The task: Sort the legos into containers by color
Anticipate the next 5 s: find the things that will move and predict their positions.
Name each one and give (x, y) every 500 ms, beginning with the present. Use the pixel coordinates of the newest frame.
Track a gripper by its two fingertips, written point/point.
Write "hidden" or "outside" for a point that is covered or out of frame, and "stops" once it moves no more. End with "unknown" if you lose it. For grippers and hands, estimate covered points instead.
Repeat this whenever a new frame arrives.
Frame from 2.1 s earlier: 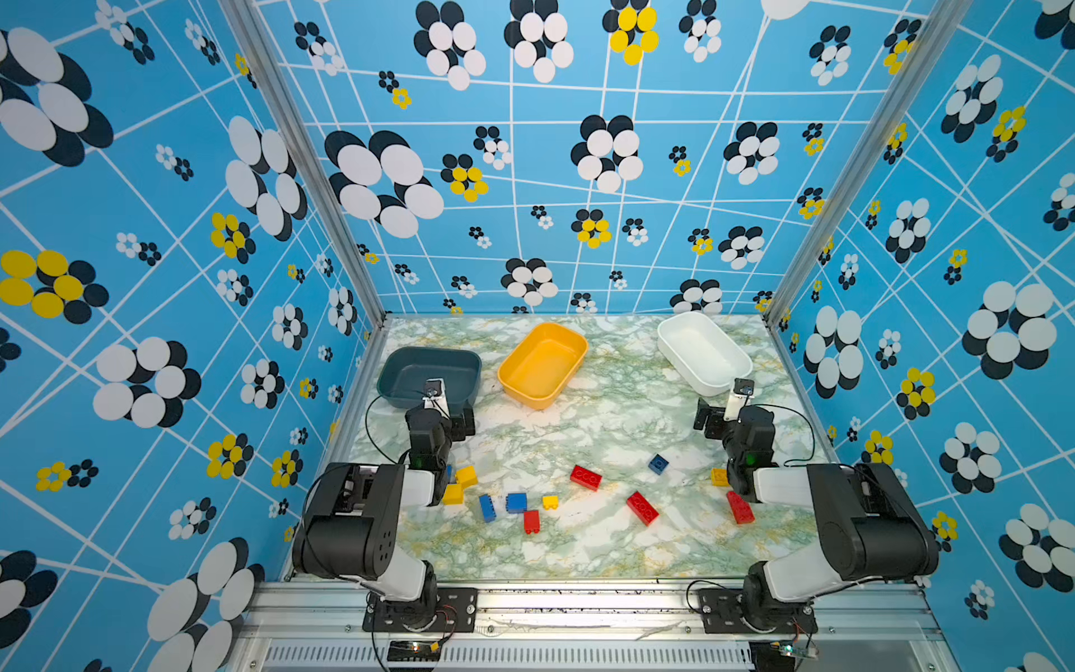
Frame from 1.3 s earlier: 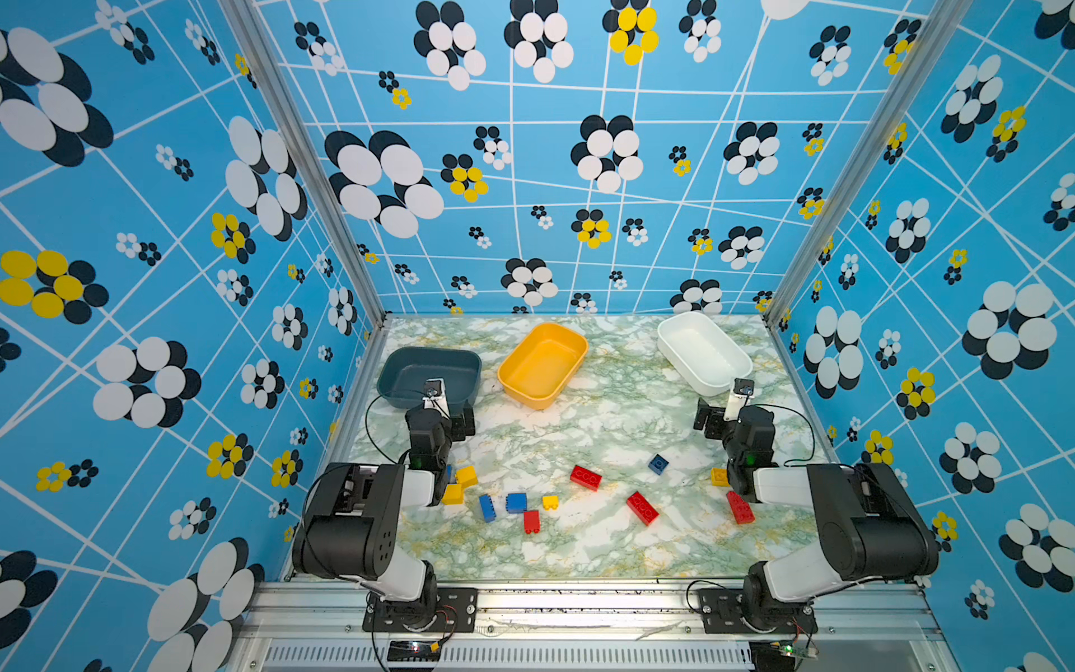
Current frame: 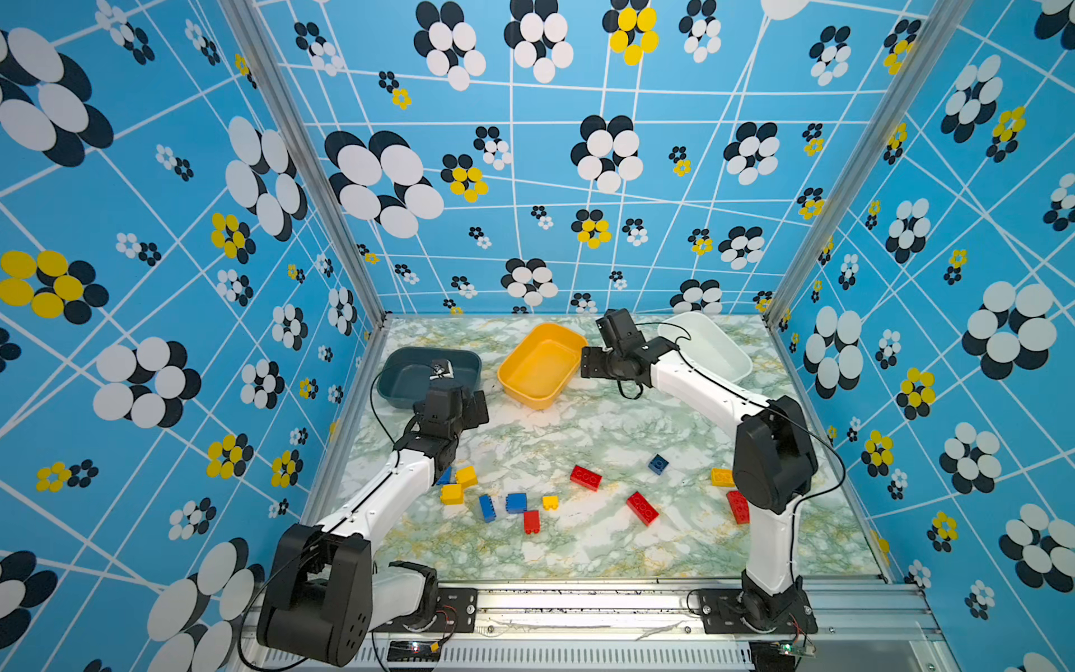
yellow container: (543, 365) (543, 365) (547, 367) (564, 373) (592, 376) (611, 376) stops
dark blue container: (428, 378) (428, 378) (428, 378) (428, 378) (428, 378) (428, 378) (428, 378) (431, 378) (441, 374) (472, 383) (507, 383)
robot's left gripper: (436, 403)/(478, 396) (434, 410)/(476, 401) (433, 413)/(475, 403) (433, 411)/(475, 402) (433, 411)/(475, 402) (415, 415)/(455, 397) (403, 411)/(424, 391) (415, 407)/(432, 388) (425, 402)/(433, 394) (443, 401)/(444, 399) (479, 389)/(482, 388)
robot's right gripper: (583, 363)/(614, 365) (560, 374)/(585, 378) (564, 380)/(585, 382) (594, 388)/(606, 389) (621, 392)/(625, 392) (636, 390)/(653, 391) (633, 363)/(664, 365) (636, 361)/(668, 364) (636, 361)/(667, 364) (635, 364)/(665, 367) (635, 370)/(666, 373)

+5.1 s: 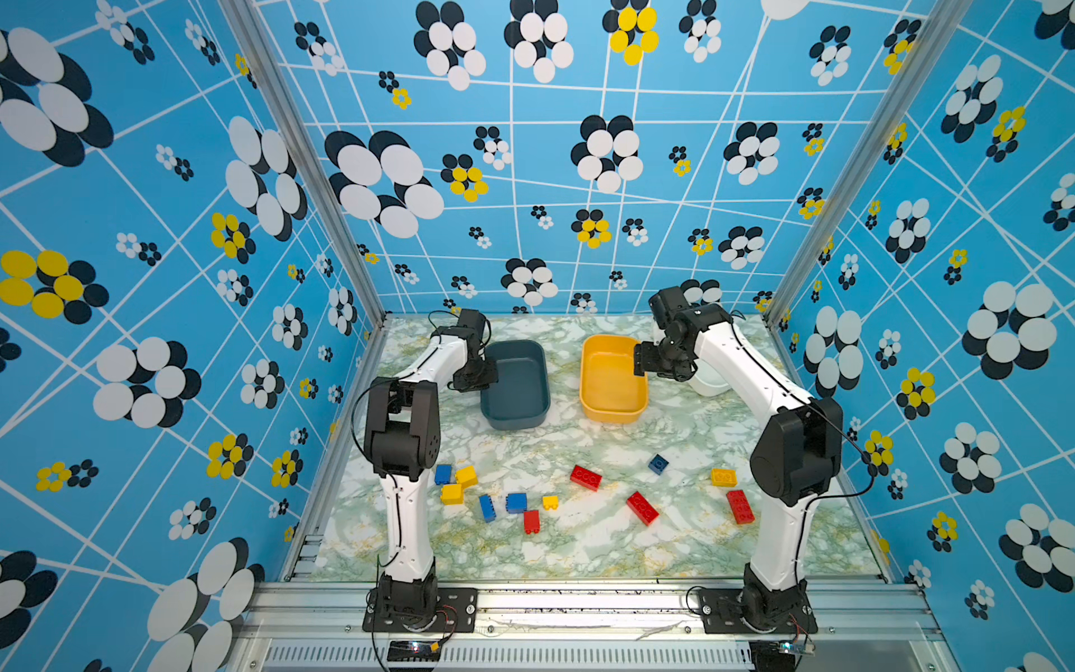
robot's left gripper: (485, 387)/(487, 387) (492, 387)/(494, 387) (501, 388)/(504, 388) (495, 387)/(510, 385) (483, 372)/(505, 367) (481, 377)/(504, 370) (479, 376)/(503, 369) (478, 380)/(503, 373) (472, 378)/(499, 369) stops
robot's right gripper: (636, 372)/(667, 375) (643, 375)/(671, 379) (633, 380)/(658, 383) (633, 381)/(646, 383) (636, 382)/(639, 383) (630, 388)/(632, 388) (626, 389)/(628, 389) (620, 389)/(632, 390) (658, 356)/(679, 360) (709, 335)/(740, 342) (724, 340)/(756, 345)

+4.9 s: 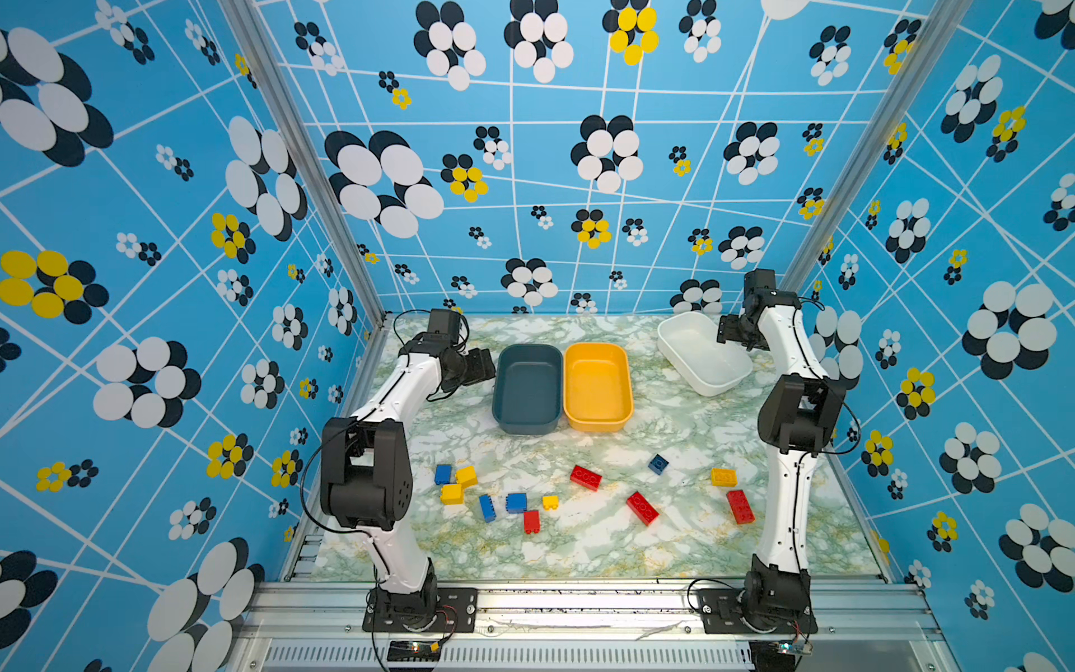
white container: (704, 353) (700, 353) (699, 343) (690, 356) (679, 381) (669, 385) stops
robot's left gripper: (465, 380)/(495, 370) (466, 380)/(495, 370) (466, 380)/(495, 370) (467, 379)/(496, 368) (468, 384)/(497, 373) (468, 384)/(497, 374) (468, 385)/(497, 374) (468, 388)/(497, 377) (467, 387)/(496, 377) (463, 391)/(494, 380) (462, 404)/(493, 392)
robot's right gripper: (724, 339)/(757, 344) (722, 350)/(741, 353) (723, 361)/(729, 362) (720, 375)/(722, 375) (707, 405)/(709, 405) (696, 411)/(699, 411) (689, 412)/(691, 412) (685, 409)/(696, 412) (685, 399)/(706, 404) (706, 425)/(735, 438) (722, 459)/(756, 481)

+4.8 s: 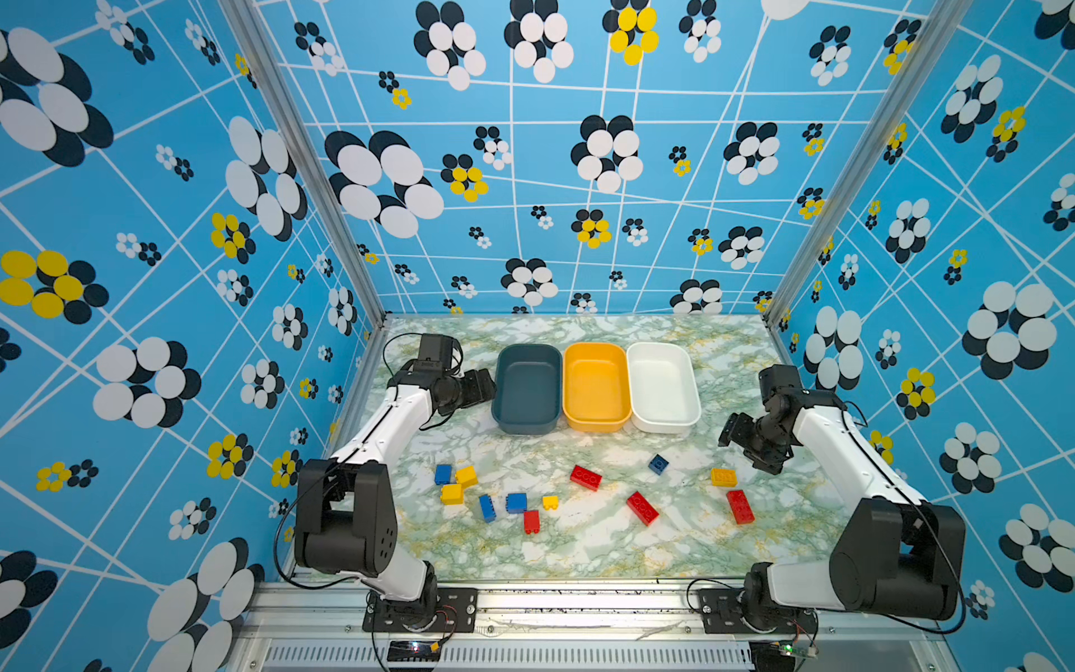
red lego brick: (739, 506) (739, 506) (739, 506) (738, 506) (734, 505) (734, 500) (723, 467) (685, 391) (661, 384) (657, 395) (657, 395)
robot's left gripper: (465, 399)/(496, 388) (460, 403)/(491, 392) (460, 404)/(492, 392) (461, 405)/(493, 393) (461, 410)/(493, 398) (462, 415)/(494, 402) (461, 413)/(493, 400) (461, 414)/(493, 399) (459, 421)/(491, 406) (455, 432)/(488, 416) (457, 448)/(492, 433)
robot's right gripper: (721, 444)/(753, 464) (722, 483)/(758, 511) (722, 482)/(762, 510) (717, 486)/(752, 513) (713, 494)/(742, 514) (724, 503)/(736, 511) (721, 459)/(734, 467) (672, 379)/(684, 383) (652, 380)/(665, 383) (650, 383)/(669, 388) (652, 375)/(677, 382)

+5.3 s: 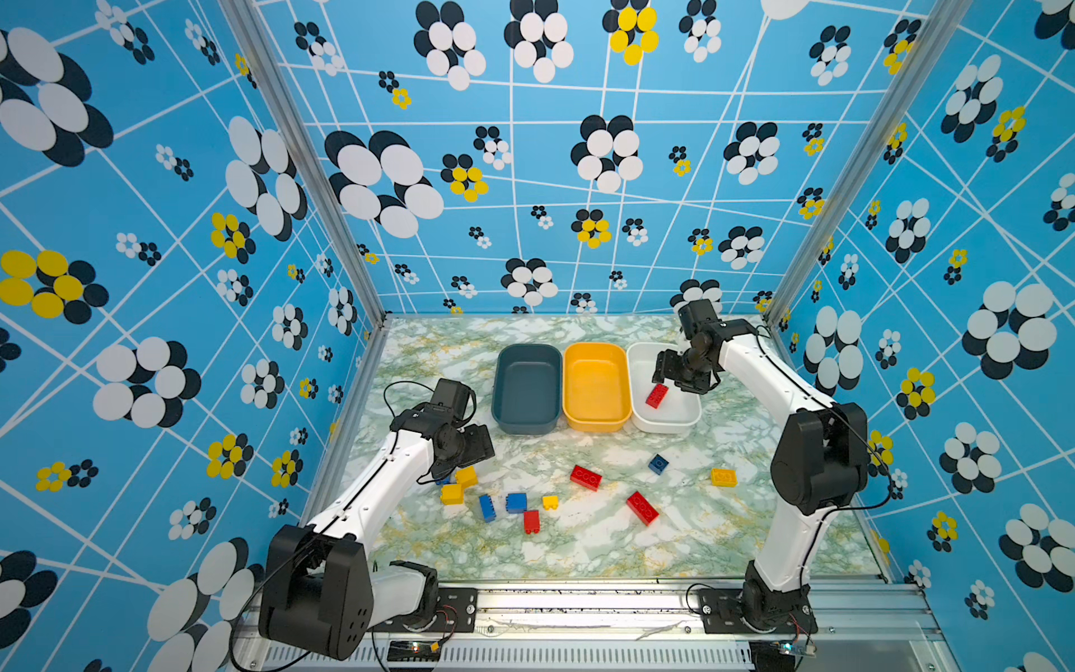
yellow lego brick: (465, 477) (465, 477) (467, 477) (471, 477) (476, 477) hidden hidden hidden hidden hidden (596, 403)
robot's left gripper: (454, 465)/(489, 451) (455, 473)/(488, 460) (455, 476)/(487, 464) (460, 478)/(487, 468) (468, 477)/(486, 472) (483, 451)/(501, 447) (517, 409)/(536, 408) (561, 385)/(579, 385) (588, 383)/(605, 384) (591, 387)/(614, 389) (585, 392)/(613, 395)
robot's right gripper: (654, 380)/(681, 388) (657, 392)/(687, 402) (657, 394)/(687, 405) (658, 395)/(689, 406) (659, 395)/(688, 406) (660, 403)/(694, 418) (661, 413)/(697, 431) (664, 417)/(701, 436) (666, 419)/(703, 439) (667, 418)/(704, 438) (671, 424)/(709, 445)

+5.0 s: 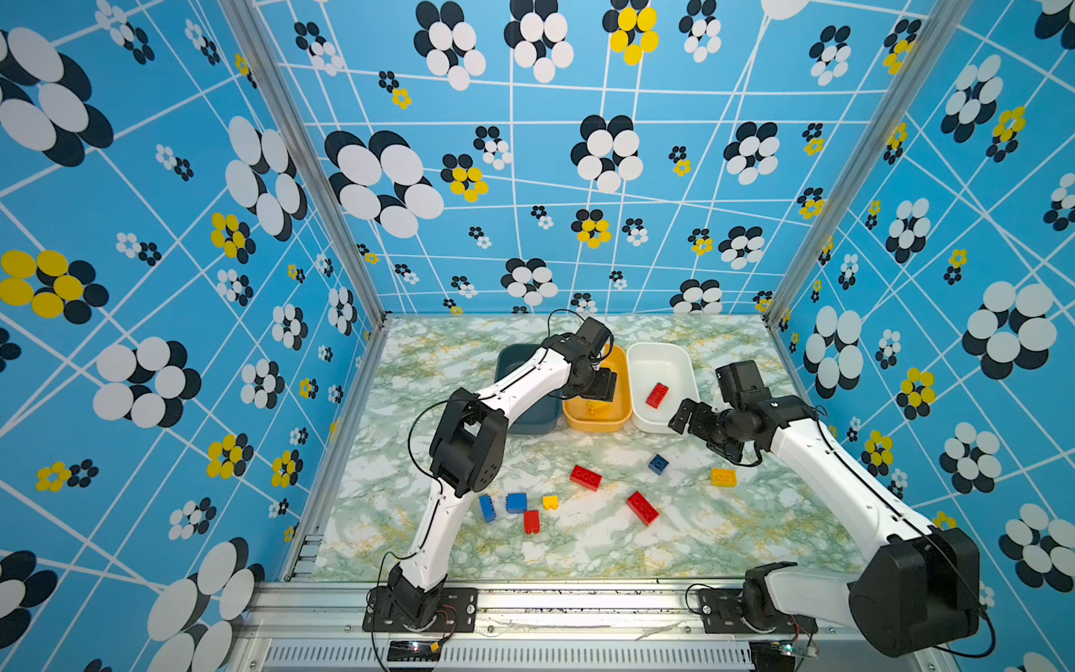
yellow lego brick: (722, 477) (722, 477) (722, 477) (721, 477) (718, 476) (715, 474) (712, 473) (708, 470) (705, 469) (685, 449) (669, 432)
robot's left gripper: (585, 392)/(613, 395) (574, 389)/(611, 392) (553, 385)/(591, 386) (546, 391)/(584, 390) (542, 389)/(580, 387) (534, 387)/(572, 383) (531, 386)/(569, 381) (526, 390)/(564, 385) (521, 393)/(559, 387) (517, 393)/(555, 387) (506, 406)/(544, 399)
robot's right gripper: (671, 424)/(709, 445) (698, 449)/(740, 470) (705, 459)/(746, 480) (699, 466)/(739, 486) (695, 464)/(732, 481) (692, 466)/(729, 479) (691, 457)/(724, 480) (694, 455)/(715, 479) (694, 460)/(711, 478) (682, 464)/(699, 478) (626, 398)/(644, 406)

